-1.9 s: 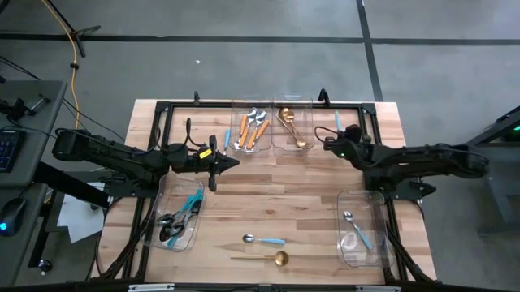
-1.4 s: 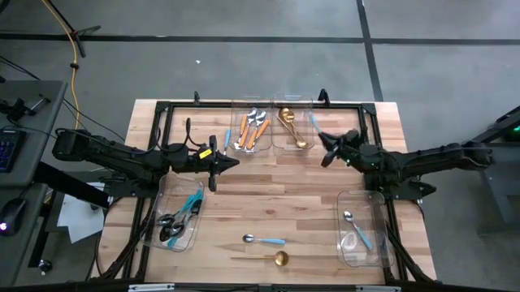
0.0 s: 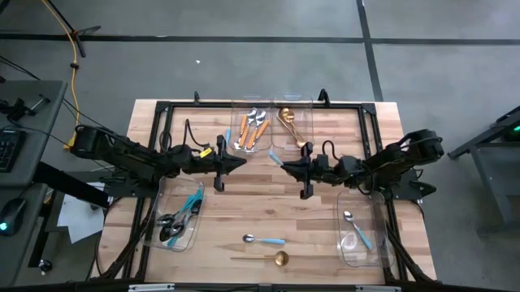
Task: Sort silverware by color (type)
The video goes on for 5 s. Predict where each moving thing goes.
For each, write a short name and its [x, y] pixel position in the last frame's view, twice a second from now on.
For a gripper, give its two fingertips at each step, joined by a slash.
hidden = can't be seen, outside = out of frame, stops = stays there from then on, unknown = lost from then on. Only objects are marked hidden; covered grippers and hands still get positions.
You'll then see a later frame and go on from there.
light blue-handled spoon: [283, 165] [283, 169] [293, 192] [335, 222] [366, 224] [372, 226] [369, 229] [364, 230] stops
robot's right gripper: [281, 165]/[281, 165] [281, 167]/[281, 167] [296, 193]/[296, 192] [346, 227]/[346, 227] [375, 227]/[375, 227] [370, 220]/[370, 220] [365, 222]/[365, 222] [363, 224]/[363, 224] [363, 229]/[364, 229] [362, 231]/[363, 230] [359, 233]/[366, 228]

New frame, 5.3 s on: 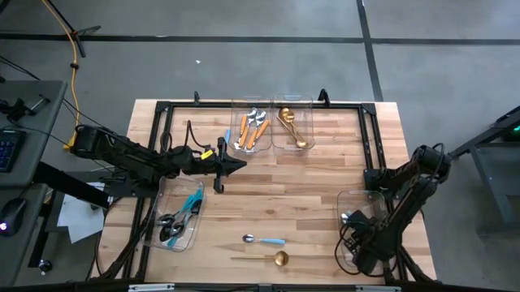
robot's left gripper: [247, 164]/[247, 164] [247, 164]/[247, 164] [247, 164]/[247, 164] [247, 164]/[247, 164] [248, 165]/[248, 165] [244, 165]/[244, 165] [242, 166]/[242, 166] [242, 166]/[242, 166] [242, 161]/[242, 163] [241, 156]/[242, 164] [228, 150]/[232, 154]
robot's right gripper: [361, 232]/[368, 227] [348, 227]/[354, 220] [311, 213]/[314, 205] [307, 186]/[310, 180] [290, 174]/[291, 166] [282, 166]/[283, 159] [283, 161]/[283, 161] stops

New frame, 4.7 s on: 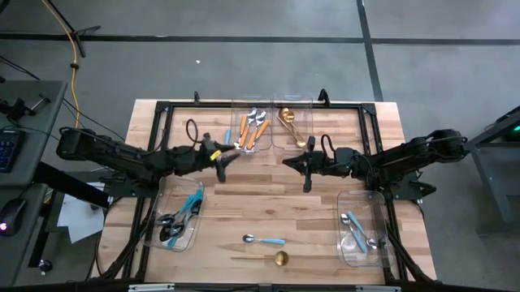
light blue-handled spoon: [226, 146] [226, 146] [226, 146] [225, 145] [222, 142] [216, 136] [220, 136] [238, 142] [256, 148] [266, 152] [267, 158]
robot's left gripper: [238, 149]/[240, 156] [220, 154]/[224, 158] [221, 157]/[224, 163] [221, 157]/[223, 162] [221, 156]/[221, 156] [211, 154]/[211, 154] [208, 141]/[208, 141] [238, 157]/[238, 157] [252, 168]/[252, 168] [253, 170]/[253, 170] [252, 176]/[252, 176]
robot's right gripper: [282, 161]/[282, 161] [282, 161]/[282, 161] [282, 160]/[282, 160] [282, 160]/[282, 160] [282, 160]/[282, 160] [282, 160]/[282, 160] [282, 160]/[282, 160] [282, 162]/[282, 162] [280, 168]/[280, 166] [267, 174]/[265, 160] [267, 166]/[265, 152]

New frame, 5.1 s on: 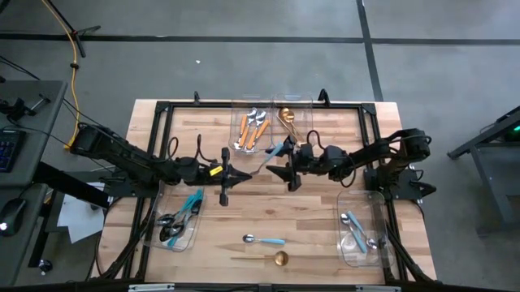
light blue-handled spoon: [267, 160] [268, 161] [273, 159] [282, 155] [288, 157] [293, 158] [298, 166] [304, 179] [331, 201] [354, 220] [355, 224]
robot's left gripper: [252, 177]/[252, 177] [252, 176]/[252, 176] [252, 174]/[252, 176] [233, 160]/[235, 169] [231, 158]/[233, 166] stops
robot's right gripper: [267, 166]/[266, 152] [267, 160]/[267, 158] [266, 162]/[266, 161] [288, 147]/[288, 146] [291, 158]/[291, 157] [290, 158]/[291, 157] [290, 158]/[290, 157] [285, 169]/[285, 168] [324, 201]/[324, 200] [358, 218]/[359, 218] [358, 234]/[358, 233]

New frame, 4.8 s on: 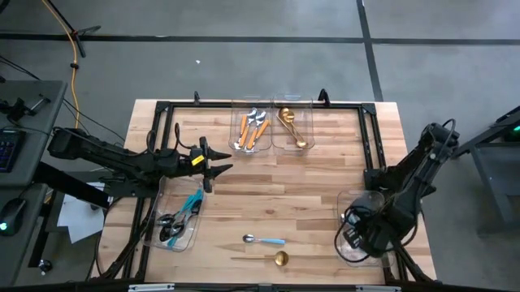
light blue-handled spoon: [356, 225] [354, 224] [351, 223] [350, 227] [350, 232] stops
robot's right gripper: [360, 229]/[361, 229] [354, 229]/[355, 228] [349, 231]/[350, 230] [348, 232]/[351, 229] [354, 235]/[358, 231] [323, 196]/[325, 190] [290, 190]/[291, 184] [280, 170]/[280, 164] [280, 170]/[280, 163] [271, 214]/[269, 207] [270, 250]/[270, 250]

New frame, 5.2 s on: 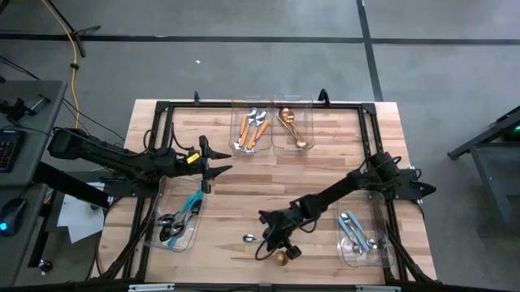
light blue-handled spoon: [264, 240] [264, 240] [260, 225] [259, 224] [259, 223] [259, 223] [261, 222] [267, 213] [272, 204] [274, 191] [280, 165]
robot's right gripper: [268, 251]/[268, 251] [268, 244]/[268, 244] [262, 231]/[262, 231] [259, 228]/[259, 228] [256, 230]/[254, 224] [255, 227]/[252, 218] [256, 226]/[254, 220] [256, 222]/[256, 222] [269, 207]/[269, 207] [269, 192]/[269, 192] [270, 164]/[270, 164]

